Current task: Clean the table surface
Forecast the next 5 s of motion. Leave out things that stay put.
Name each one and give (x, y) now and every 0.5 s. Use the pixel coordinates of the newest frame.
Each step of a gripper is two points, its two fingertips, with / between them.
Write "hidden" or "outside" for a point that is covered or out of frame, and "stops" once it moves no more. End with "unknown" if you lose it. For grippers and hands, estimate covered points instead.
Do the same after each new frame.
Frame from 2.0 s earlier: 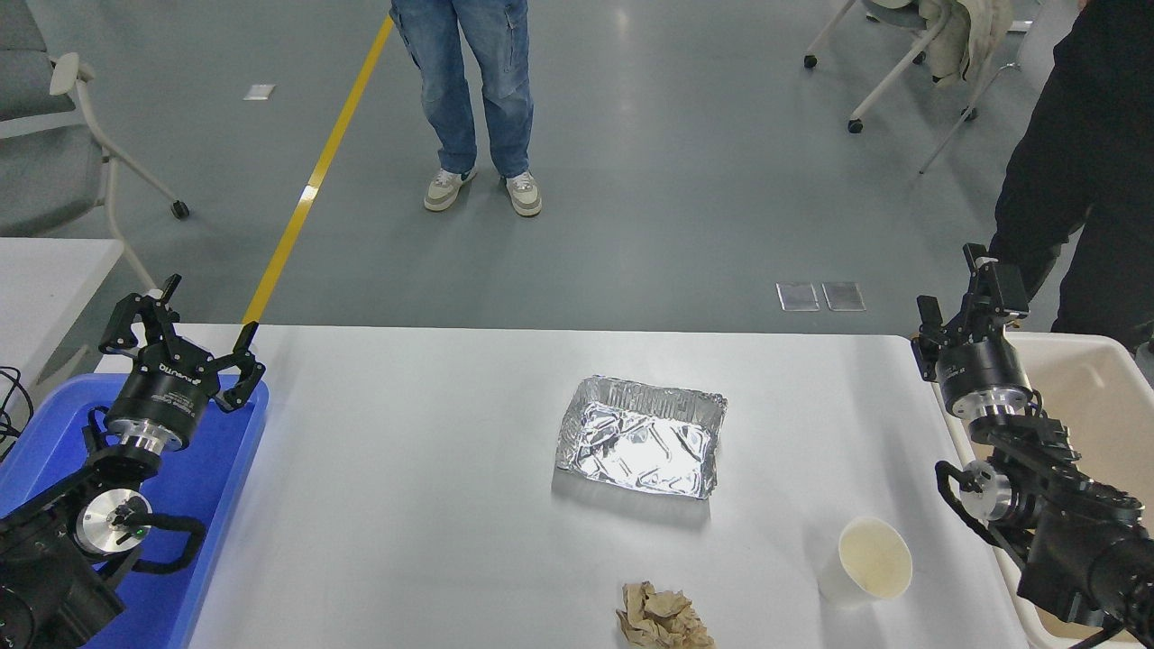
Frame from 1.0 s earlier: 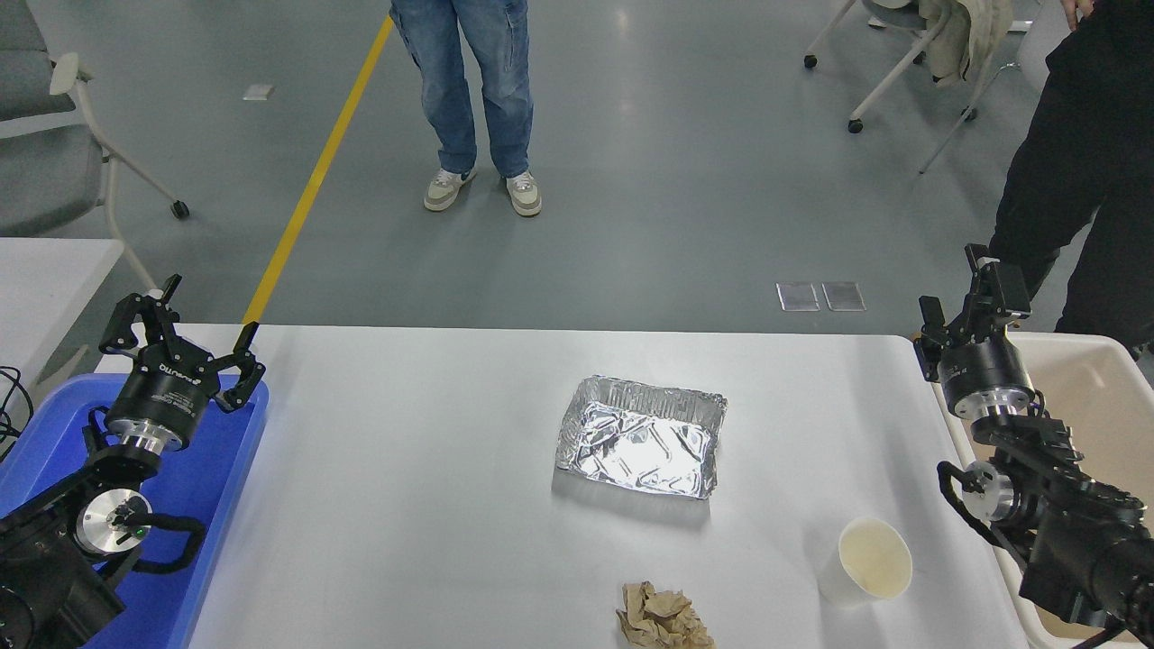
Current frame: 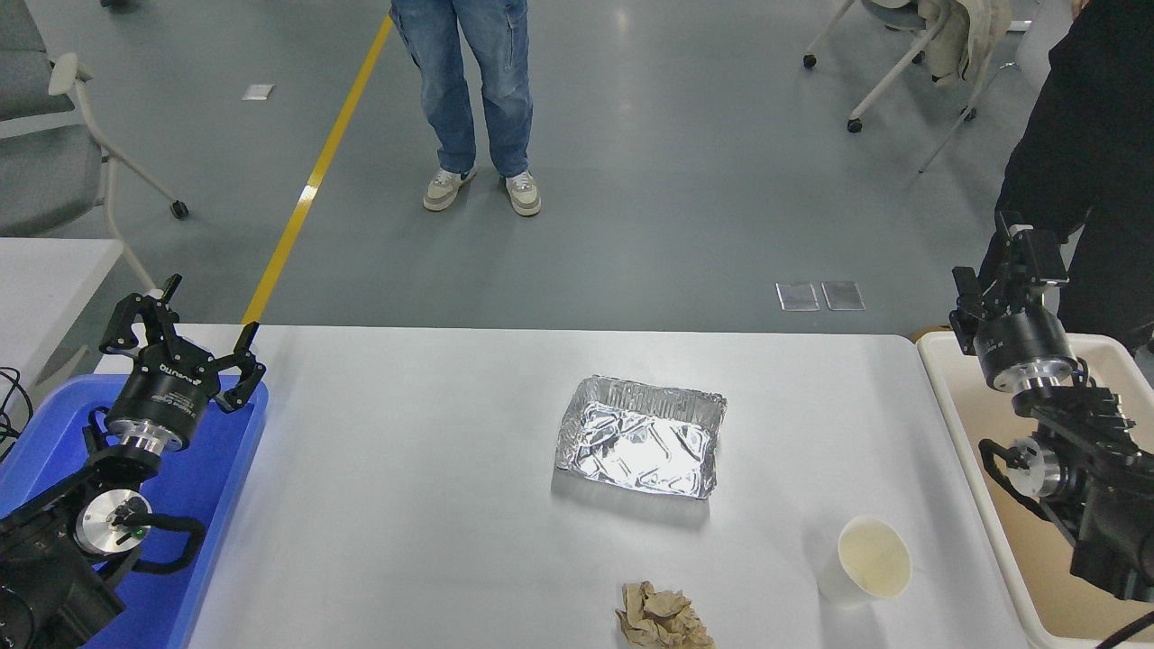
robot's right gripper: (1004, 208)/(963, 258) (1007, 185)/(996, 242) (1057, 147)/(1075, 206) (1034, 169)/(1087, 207) (912, 259)/(974, 265) (904, 381)/(967, 356) (954, 477)/(1003, 429) (934, 525)/(976, 474) (882, 564)/(930, 529) (862, 561)/(908, 533) (870, 572)/(901, 553)

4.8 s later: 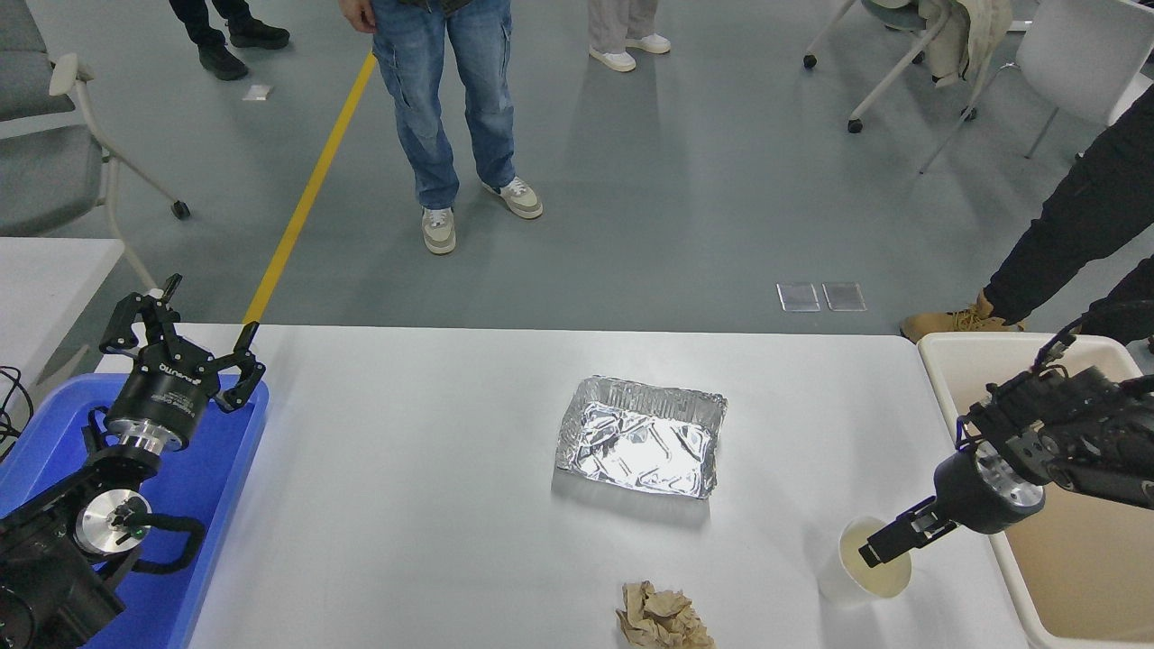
white paper cup: (867, 562) (884, 565) (891, 560) (890, 540) (875, 468) (868, 374) (933, 243) (1066, 240) hidden hidden hidden
robot's right gripper: (863, 567)/(904, 542) (884, 570)/(892, 565) (893, 568)/(893, 568) (889, 547)/(889, 547) (878, 484)/(878, 484) (861, 370)/(861, 370) (945, 242)/(945, 242) (1076, 244)/(1076, 244) outside outside outside

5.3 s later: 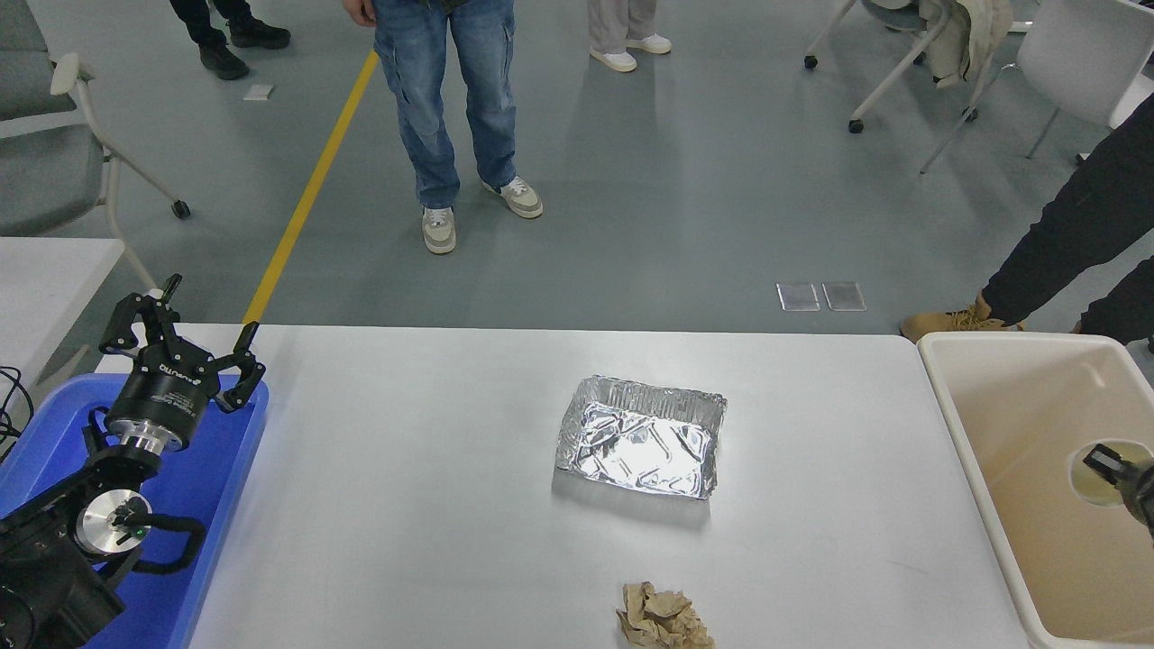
white paper cup: (1104, 469) (1077, 483) (1073, 485) hidden hidden hidden hidden hidden hidden hidden hidden
robot's right gripper: (1120, 480)/(1120, 480) (1089, 494)/(1089, 494) (1072, 468)/(1130, 505) (1084, 435)/(1152, 485) outside outside outside/(1092, 200) (1121, 98)/(1036, 161) (1063, 159)/(982, 210) (1025, 215)/(949, 258) (1026, 215)/(951, 259)

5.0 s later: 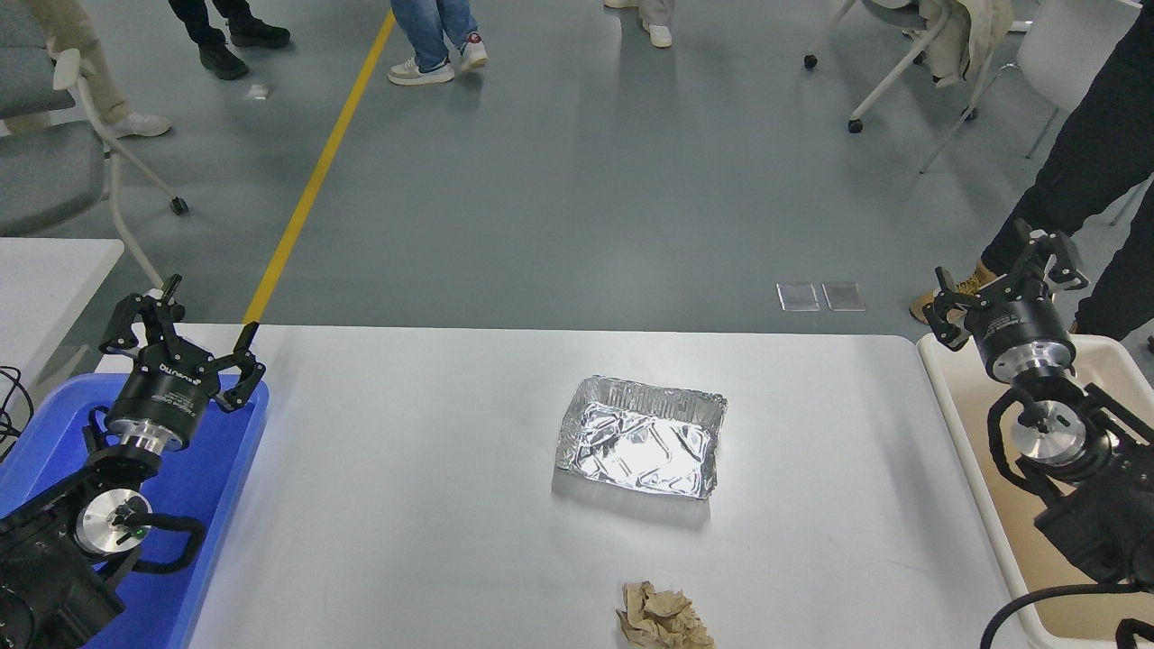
robot's right gripper: (1025, 217)/(950, 261) (1015, 181)/(963, 243) (993, 155)/(983, 222) (947, 204)/(994, 242) (868, 219)/(925, 242) (787, 328)/(849, 324) (733, 414)/(791, 401) (683, 421)/(739, 422) (683, 437)/(736, 447) (677, 445)/(726, 452) (680, 449)/(726, 453)

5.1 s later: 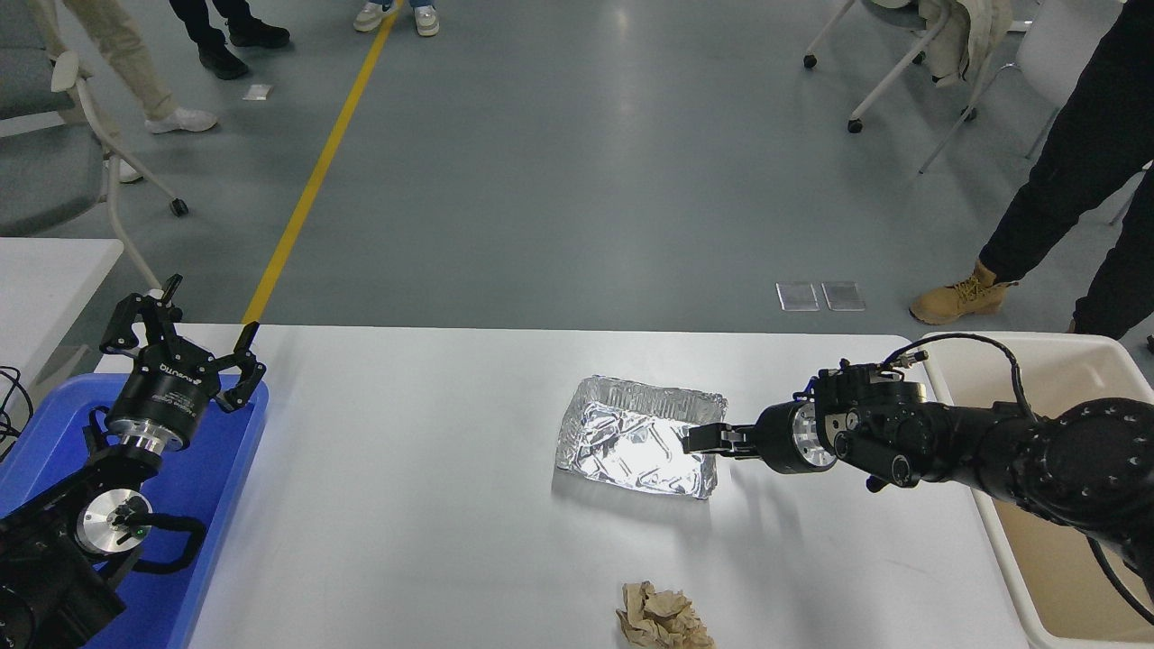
aluminium foil tray: (640, 436) (640, 436) (643, 438) (652, 415) (677, 360) (743, 267) (786, 210) (870, 191) (1001, 226) (1099, 281) (1128, 344)
robot's right gripper: (680, 449)/(726, 453) (687, 459)/(711, 459) (702, 461)/(706, 460) (703, 460)/(703, 460) (731, 398)/(731, 398) (801, 301)/(801, 301) (845, 247)/(845, 247) (903, 231)/(903, 231) (1068, 284)/(1068, 284) outside outside

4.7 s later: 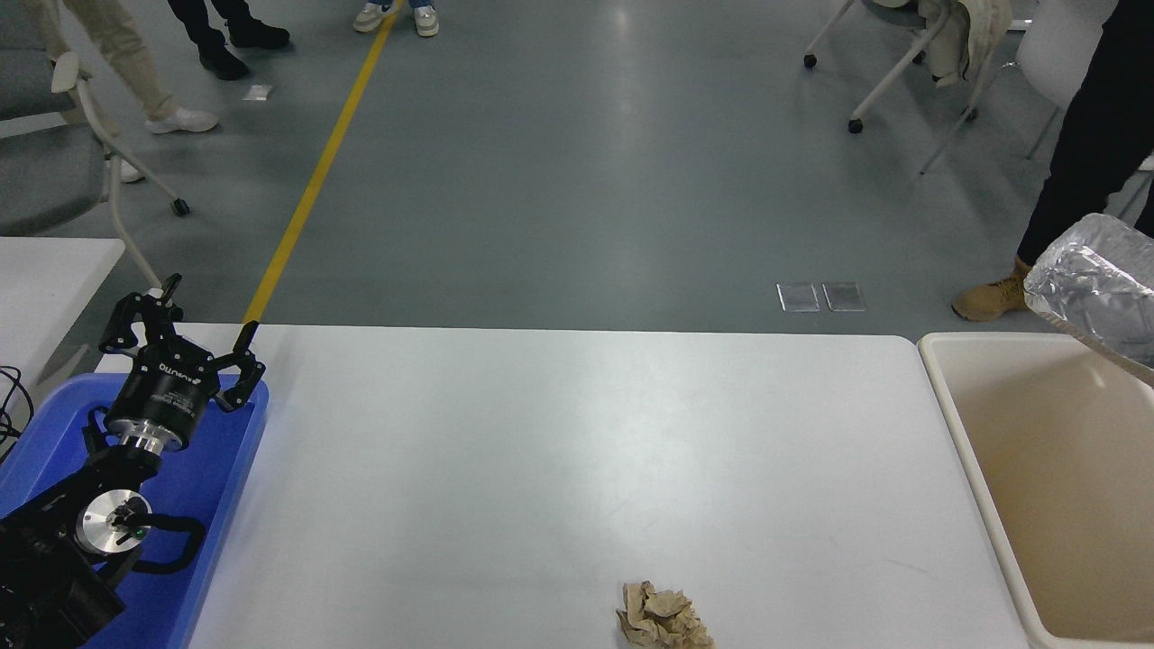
aluminium foil tray: (1118, 299) (1134, 369) (1126, 421) (1120, 459) (1083, 479) (1076, 489) (1067, 510) hidden hidden hidden hidden
robot's right gripper: outside outside outside outside (1136, 542)/(1136, 542) (1133, 547)/(1133, 547) (1122, 523)/outside (1120, 497)/outside (1128, 382)/outside outside outside

